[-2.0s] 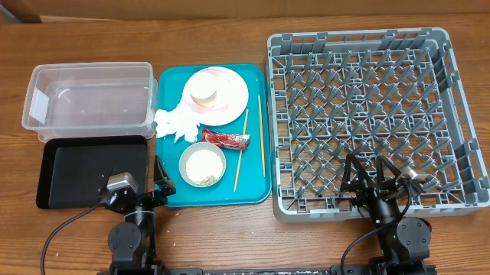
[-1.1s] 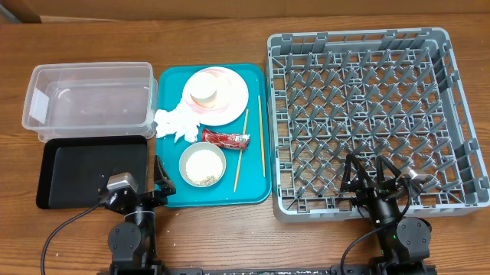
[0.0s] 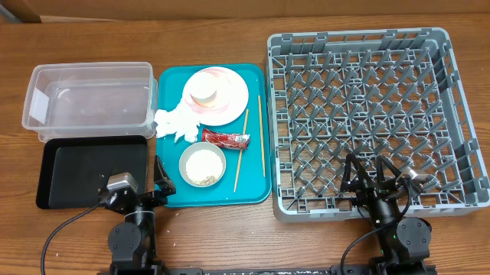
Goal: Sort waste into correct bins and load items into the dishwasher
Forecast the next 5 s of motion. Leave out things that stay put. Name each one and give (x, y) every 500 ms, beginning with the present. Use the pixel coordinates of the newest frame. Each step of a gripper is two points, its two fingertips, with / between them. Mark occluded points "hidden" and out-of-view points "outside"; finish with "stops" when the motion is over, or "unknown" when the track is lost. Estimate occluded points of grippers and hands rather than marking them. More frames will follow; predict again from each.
crumpled white napkin: (177, 124) (177, 124) (177, 124) (177, 124) (177, 124) (177, 124) (177, 124) (177, 124) (178, 124) (180, 124) (178, 107)
robot's left gripper: (117, 168)/(156, 157) (117, 168)/(156, 157) (117, 168)/(156, 157) (112, 163)/(151, 153) (124, 159)/(164, 154) (123, 145)/(166, 139) (159, 124)/(176, 119) (164, 127)/(188, 121) (168, 129)/(192, 125) (177, 132)/(186, 130) (179, 116)/(179, 116)

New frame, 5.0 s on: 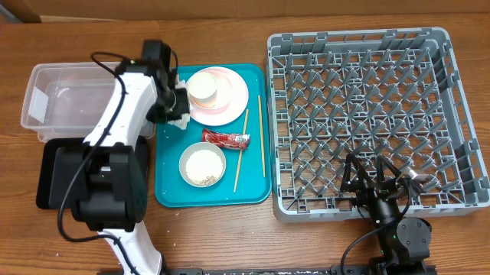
crumpled white napkin: (178, 107) (139, 60) (109, 86) (103, 99) (103, 100) (103, 100) (103, 100) (103, 100) (103, 100) hidden hidden
red snack wrapper: (226, 140) (226, 140) (226, 140) (226, 140) (226, 140) (226, 140) hidden hidden (233, 142) (175, 114) (121, 100)
robot's left gripper: (179, 116)/(179, 116) (138, 83)/(138, 83) (111, 97)/(117, 94) (115, 104)/(141, 94) (215, 110)/(236, 111) (251, 136)/(270, 127) (230, 147)/(237, 137) (234, 152)/(238, 147) (237, 149)/(237, 149) (197, 114)/(197, 114) (120, 110)/(120, 110)

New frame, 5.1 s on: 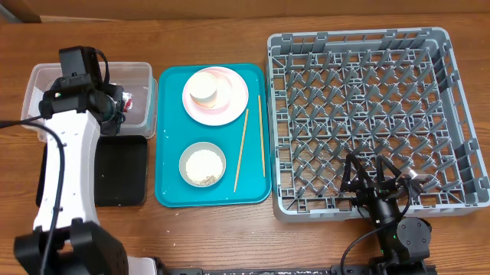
red snack wrapper: (112, 101) (116, 121) (116, 121) (116, 121) (116, 121) (116, 121) (116, 121) (116, 121) (116, 121) hidden (116, 121)
grey bowl: (202, 164) (202, 164) (202, 164) (202, 164) (202, 164) (202, 165) (203, 170) (201, 170) (183, 169) (147, 164) (114, 154)
white rice: (204, 167) (204, 167) (204, 167) (204, 167) (204, 167) (204, 169) (204, 173) (202, 173) (183, 172) (147, 168) (113, 160)
robot's left gripper: (115, 111)/(115, 111) (114, 117)/(117, 100) (142, 105)/(154, 91) (211, 147)/(223, 146) (219, 161)/(232, 162) (222, 171)/(230, 171) (225, 173)/(225, 173) (226, 175)/(226, 175) (208, 161)/(209, 161) (162, 156)/(163, 156) (114, 140)/(114, 139)

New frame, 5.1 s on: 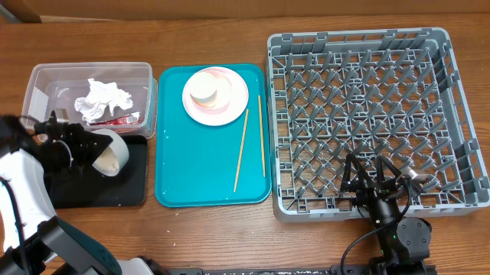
grey bowl: (108, 152) (93, 152) (91, 149) (88, 146) (100, 150) (132, 152) (164, 155) (189, 157) stops
white rice: (106, 159) (103, 177) (99, 179) (94, 181) (92, 182) stops
robot's left gripper: (111, 139)/(111, 139) (89, 148)/(89, 148) (81, 146)/(81, 146) (81, 146)/(81, 146) (98, 146)/(98, 146) (165, 122)/(165, 122) (209, 151)/(209, 151) (207, 157)/(213, 156) (203, 129)/(214, 127) (145, 98)/(181, 82) (145, 97)/(181, 82)
robot's right gripper: (350, 155)/(379, 156) (350, 155)/(379, 156) (350, 155)/(379, 156) (350, 155)/(379, 156) (350, 155)/(379, 156) (350, 155)/(379, 156) (350, 155)/(379, 156) (351, 154)/(380, 154) (344, 158)/(372, 158) (359, 121)/(397, 132) (245, 112)/(280, 115)

